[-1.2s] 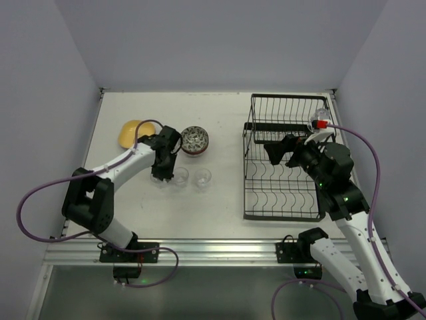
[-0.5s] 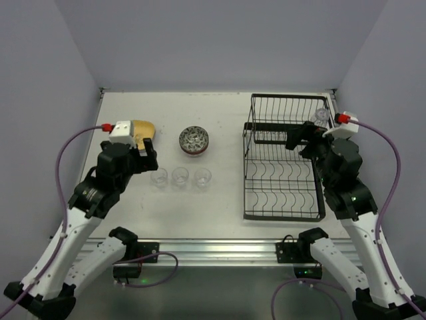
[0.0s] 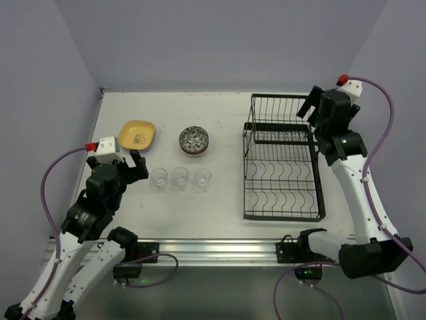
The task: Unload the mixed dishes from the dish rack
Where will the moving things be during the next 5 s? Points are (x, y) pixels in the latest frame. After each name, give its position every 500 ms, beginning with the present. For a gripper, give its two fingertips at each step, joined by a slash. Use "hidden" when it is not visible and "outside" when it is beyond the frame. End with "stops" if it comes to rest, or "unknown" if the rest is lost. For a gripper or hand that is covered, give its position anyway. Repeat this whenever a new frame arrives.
clear drinking glass: hidden hidden hidden hidden hidden (277, 109) (241, 128) (222, 136) (220, 136) (180, 125) (146, 147)
robot's left gripper: (117, 163)/(143, 159) (121, 162)/(147, 158) (124, 162)/(150, 159) (126, 162)/(151, 160) (127, 162)/(152, 160) (151, 151)/(171, 154) (203, 136)/(205, 150) (211, 141)/(210, 146) (212, 143)/(212, 143) (186, 127)/(186, 127) (146, 157)/(146, 157)
robot's right gripper: (309, 106)/(333, 117) (312, 103)/(333, 117) (315, 105)/(331, 118) (316, 108)/(329, 119) (316, 106)/(326, 115) (289, 97)/(298, 100) (241, 130)/(240, 124) (225, 134)/(222, 127) (223, 136)/(221, 127) (230, 132)/(238, 124) (255, 134)/(276, 135)

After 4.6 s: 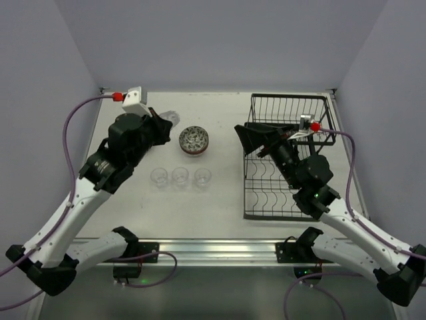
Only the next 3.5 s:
clear drinking glass: (166, 121) (138, 156) (136, 178) stops
robot's left gripper: (171, 124)/(171, 124) (142, 160)/(142, 160) (144, 178)/(144, 178) (143, 178)/(147, 178) (115, 154)/(141, 148) (86, 164)/(115, 157) (81, 176)/(111, 169) (81, 175)/(111, 169)
robot's right gripper: (237, 126)/(251, 123) (256, 137)/(279, 137) (262, 140)/(286, 141) (262, 140)/(287, 141) (275, 150)/(301, 150) (309, 168)/(337, 170) (318, 175)/(345, 177) (317, 174)/(344, 176)

